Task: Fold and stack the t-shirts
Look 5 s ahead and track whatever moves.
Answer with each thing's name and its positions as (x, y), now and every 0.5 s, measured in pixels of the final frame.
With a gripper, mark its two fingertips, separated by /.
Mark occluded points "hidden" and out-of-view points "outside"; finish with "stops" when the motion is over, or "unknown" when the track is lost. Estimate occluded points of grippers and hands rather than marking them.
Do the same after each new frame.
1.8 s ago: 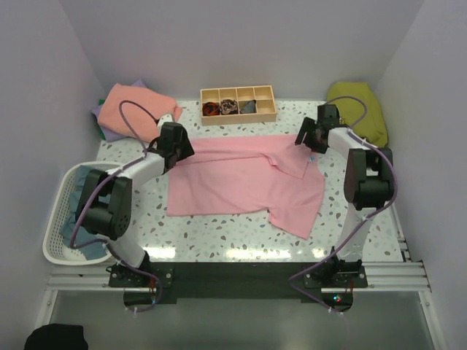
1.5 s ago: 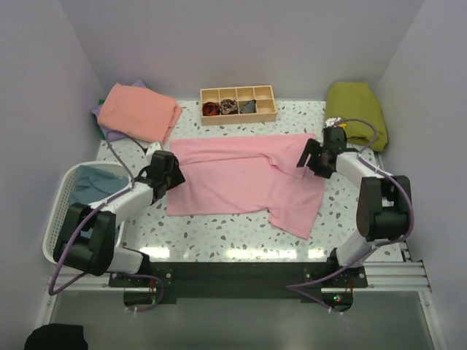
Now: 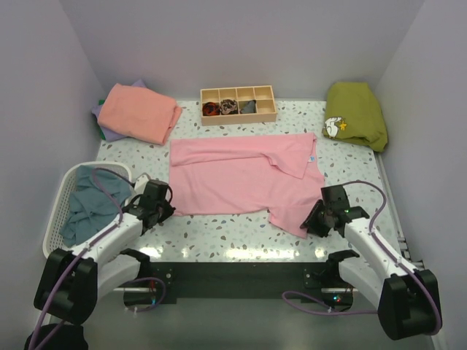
pink t-shirt: (249, 178) (248, 178) (247, 175) (245, 168) (245, 166) stops
robot's left gripper: (169, 211)/(170, 210) (168, 213)/(168, 213) (168, 206)/(168, 206) (168, 192)/(168, 192) (170, 178)/(170, 178) (163, 179)/(173, 174) (154, 176)/(169, 166) (167, 177)/(182, 169) (169, 177)/(183, 170) (169, 180)/(184, 173) (169, 182)/(184, 175)
robot's right gripper: (301, 226)/(306, 230) (306, 222)/(306, 222) (312, 199)/(312, 199) (308, 174)/(308, 174) (301, 161)/(301, 161) (289, 145)/(297, 148) (292, 141)/(303, 145) (287, 168)/(297, 173) (282, 162)/(292, 167) (279, 151)/(288, 156) (266, 127)/(274, 132)

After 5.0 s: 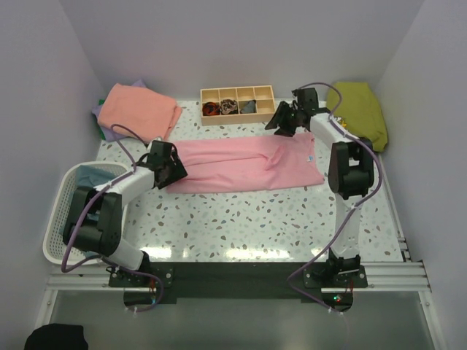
robot's left gripper: (169, 182)/(184, 175) (170, 183)/(184, 176) (169, 181)/(184, 175) (169, 182)/(183, 175) (168, 181)/(183, 174) (164, 176)/(179, 170) (164, 177)/(179, 170) (163, 177)/(179, 170) (169, 163)/(184, 157) (189, 155)/(202, 150) (198, 172)/(212, 168)
robot's right gripper: (266, 128)/(275, 133) (275, 134)/(285, 138) (277, 163)/(288, 167) (266, 157)/(276, 161) (260, 149)/(269, 152) (259, 137)/(270, 141) (258, 152)/(269, 154) (254, 159)/(264, 162) (262, 141)/(273, 144) (282, 151)/(293, 155) (278, 150)/(289, 154)

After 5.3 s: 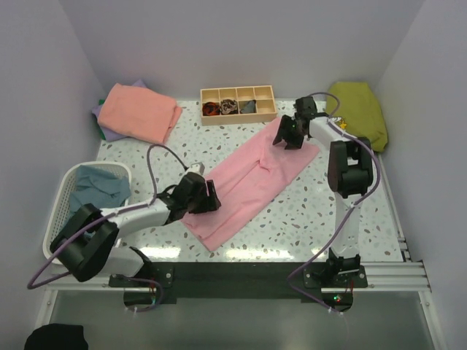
pink t-shirt: (248, 184) (239, 197) (234, 203) (234, 203) (234, 203) (236, 195) (236, 191) (239, 190) stops
robot's left gripper: (205, 206)/(220, 204) (219, 244)/(234, 246) (224, 222)/(243, 225) (230, 154)/(247, 156) (247, 151)/(261, 154) (253, 134)/(266, 136) (248, 129)/(261, 130) (243, 128)/(257, 129) (239, 121)/(254, 123) (204, 189)/(219, 189) (201, 230)/(216, 229)
robot's right gripper: (274, 144)/(285, 148) (242, 147)/(254, 149) (240, 150)/(253, 150) (275, 153)/(291, 154) (270, 196)/(284, 197) (245, 219)/(257, 218) (242, 243)/(256, 242) (250, 241)/(265, 240) (252, 219)/(271, 214) (279, 220)/(301, 219) (276, 236)/(293, 239)

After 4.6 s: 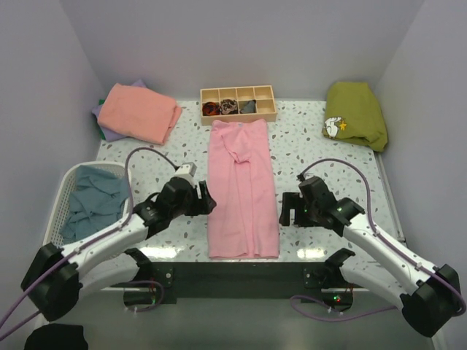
pink t-shirt: (242, 190) (242, 190) (242, 190) (242, 190) (242, 190) (241, 189) (240, 177) (241, 172) (241, 168) stops
robot's left gripper: (199, 203)/(215, 202) (202, 241)/(217, 241) (203, 256)/(219, 255) (207, 252)/(218, 252) (214, 252)/(216, 252) (215, 246)/(216, 246) (210, 217)/(211, 217) (210, 194)/(211, 194) (211, 183)/(212, 183) (204, 170)/(216, 170) (210, 165)/(221, 164)
robot's right gripper: (280, 221)/(301, 221) (275, 236)/(292, 239) (273, 247)/(286, 249) (269, 249)/(276, 250) (271, 250)/(271, 250) (270, 237)/(270, 237) (263, 210)/(263, 210) (268, 193)/(268, 193) (265, 184)/(266, 184) (263, 170)/(277, 170) (253, 177)/(266, 177)

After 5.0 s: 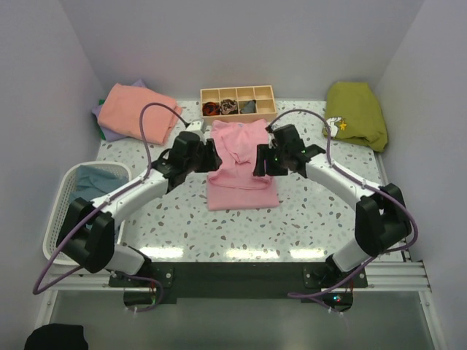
pink t-shirt: (242, 167) (242, 167) (242, 167) (242, 167) (242, 167) (242, 167) (242, 167) (241, 168) (242, 172) (248, 187) (249, 175)
robot's left gripper: (209, 162)/(221, 161) (214, 187)/(224, 186) (217, 185)/(226, 185) (218, 174)/(228, 173) (216, 150)/(226, 150) (197, 177)/(210, 177) (203, 204)/(213, 203) (211, 201)/(219, 201) (216, 209)/(216, 209) (215, 226)/(215, 226) (223, 194)/(223, 194)
robot's right gripper: (254, 174)/(267, 173) (247, 190)/(258, 190) (248, 192)/(260, 192) (246, 176)/(259, 176) (253, 155)/(266, 155) (273, 173)/(287, 174) (270, 201)/(282, 203) (264, 198)/(272, 200) (267, 206)/(267, 206) (277, 220)/(277, 220) (275, 193)/(275, 193)

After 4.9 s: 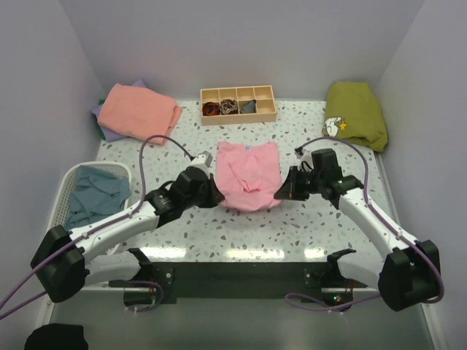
pink t-shirt: (249, 176) (248, 166) (246, 154) (245, 153) (245, 152) (248, 144) (248, 142) (247, 142) (248, 142) (245, 140) (247, 166)
robot's left gripper: (223, 197)/(223, 197) (219, 160)/(219, 160) (213, 138)/(219, 137) (210, 121)/(218, 119) (228, 139)/(234, 138) (225, 129)/(231, 129) (218, 130)/(225, 130) (206, 125)/(214, 125) (215, 140)/(221, 139) (224, 126)/(230, 125) (222, 161)/(227, 161)
robot's right gripper: (275, 196)/(275, 196) (267, 159)/(268, 159) (268, 134)/(276, 138) (264, 122)/(273, 125) (249, 140)/(258, 142) (268, 129)/(278, 131) (274, 129)/(284, 131) (275, 131)/(286, 134) (269, 132)/(279, 135) (261, 132)/(265, 134) (260, 157)/(261, 157)

